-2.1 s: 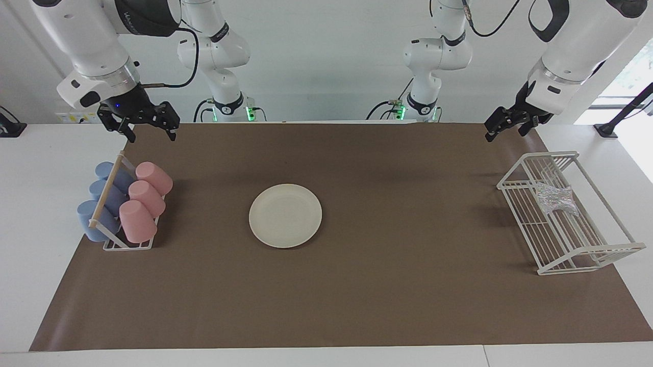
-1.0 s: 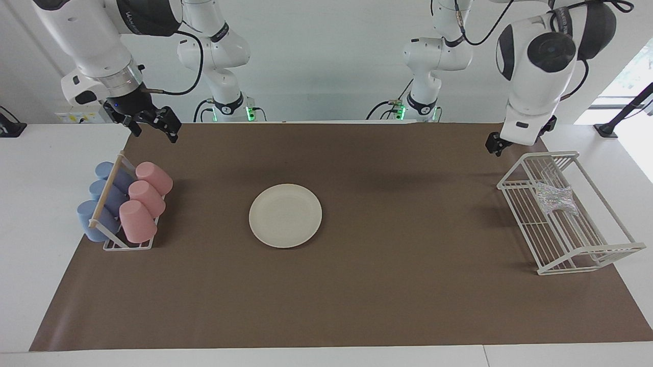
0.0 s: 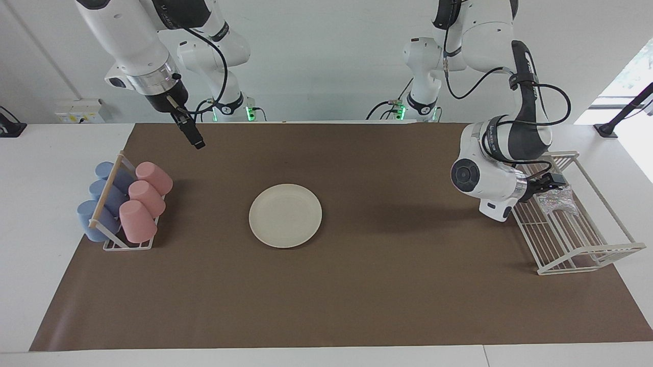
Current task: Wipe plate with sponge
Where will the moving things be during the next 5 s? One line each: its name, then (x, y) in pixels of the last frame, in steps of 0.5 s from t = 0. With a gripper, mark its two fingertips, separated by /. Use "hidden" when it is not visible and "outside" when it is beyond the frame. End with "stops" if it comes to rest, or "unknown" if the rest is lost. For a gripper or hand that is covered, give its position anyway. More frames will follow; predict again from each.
silver mesh sponge: (556, 199) (561, 198) (561, 198) hidden (470, 141) (432, 133) (402, 129) (386, 126) (381, 120) stops
robot's left gripper: (527, 198)/(560, 186) (544, 194)/(548, 192) (545, 194)/(546, 193) (522, 168)/(523, 167) (482, 131)/(483, 131) (441, 121)/(441, 122) (415, 118)/(416, 119) (399, 117)/(399, 118) (395, 113)/(395, 114) stops
robot's right gripper: (187, 124)/(201, 147) (208, 120)/(213, 146) (232, 114)/(232, 141) (267, 108)/(267, 134) (303, 105)/(302, 129) (326, 107)/(327, 129) (340, 104)/(339, 127) (365, 99)/(364, 122) (368, 110)/(368, 132) (377, 114)/(377, 126) (378, 119)/(378, 122)

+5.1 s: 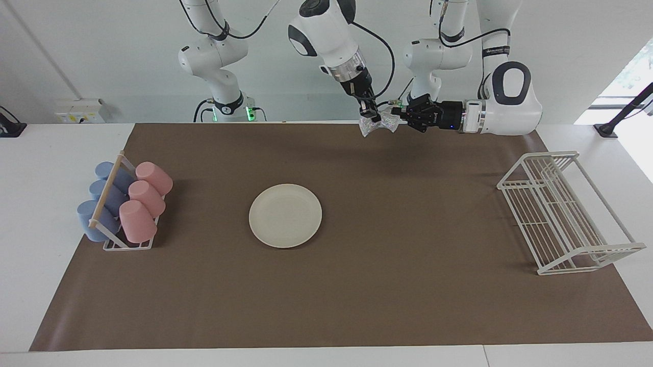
silver mesh sponge: (379, 122) (358, 140) (320, 179) (305, 194) (290, 204) (278, 211) (291, 206) (288, 208) (278, 212) (291, 206) (305, 199)
robot's left gripper: (393, 112)/(393, 114) (402, 104)/(404, 124) (416, 114)/(425, 132) (440, 134)/(456, 144) (442, 142)/(463, 148) (445, 147)/(466, 153) (449, 147)/(470, 152) stops
robot's right gripper: (378, 119)/(378, 122) (359, 137)/(359, 139) (309, 187)/(310, 189) (302, 194)/(303, 195) (288, 206)/(289, 207) (273, 212)/(274, 214) (286, 207)/(287, 209) (291, 206)/(292, 208) (272, 214)/(273, 216) (286, 209)/(287, 210) (299, 203)/(300, 205)

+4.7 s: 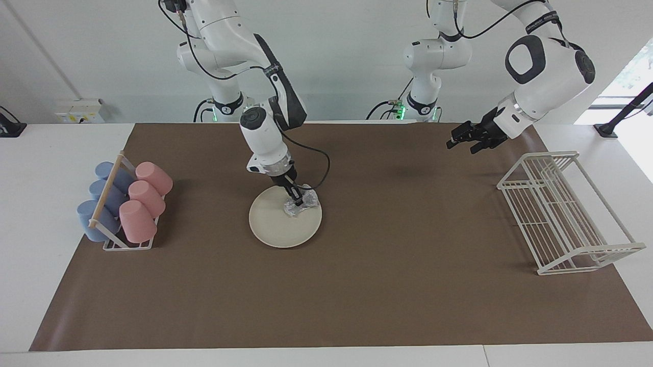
silver mesh sponge: (302, 202) (307, 197) (306, 176) (305, 138) (320, 116) (326, 119) (328, 118) (329, 118) stops
robot's left gripper: (450, 146)/(471, 151) (449, 146)/(471, 151) (438, 146)/(460, 150) (419, 137)/(432, 144) (406, 129)/(409, 137) (380, 119)/(380, 128) (354, 118)/(357, 127) (346, 119)/(349, 126) (343, 116)/(343, 117) stops
robot's right gripper: (298, 203)/(299, 205) (301, 202)/(302, 203) (305, 183)/(306, 184) (293, 129)/(294, 131) (319, 114)/(320, 116) (324, 118)/(324, 120) (326, 116)/(327, 118) (326, 116)/(327, 118) (327, 115)/(328, 117) (326, 112)/(328, 117) (292, 100)/(309, 119)

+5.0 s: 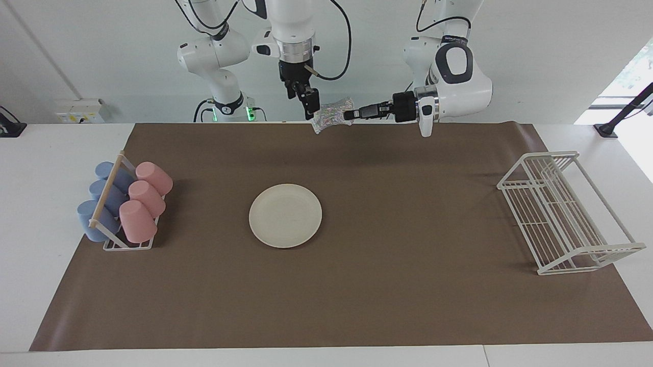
silver mesh sponge: (333, 115) (349, 131) (390, 142) (429, 152) (462, 157) (489, 151) (520, 148) (550, 152) (561, 166) (558, 182) (554, 188)
robot's left gripper: (346, 116)/(346, 116) (365, 130)/(365, 130) (400, 141)/(401, 141) (440, 151)/(441, 151) (472, 155)/(473, 154) (496, 148)/(497, 147) (524, 140)/(526, 140) (552, 136)/(554, 135) (567, 167)/(568, 167) (544, 187)/(546, 186) (544, 188)/(547, 185)
robot's right gripper: (294, 100)/(310, 119) (226, 109)/(252, 125) (171, 123)/(204, 129) (148, 140)/(183, 140) (133, 135)/(169, 134) stops

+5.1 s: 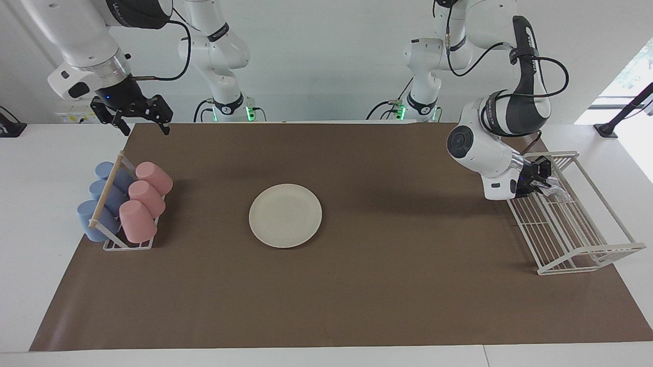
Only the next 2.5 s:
robot's left gripper: (543, 190)/(548, 184) (532, 198)/(556, 174) (525, 196)/(548, 171) (512, 171)/(533, 150) (482, 146)/(509, 138) (481, 143)/(511, 139)

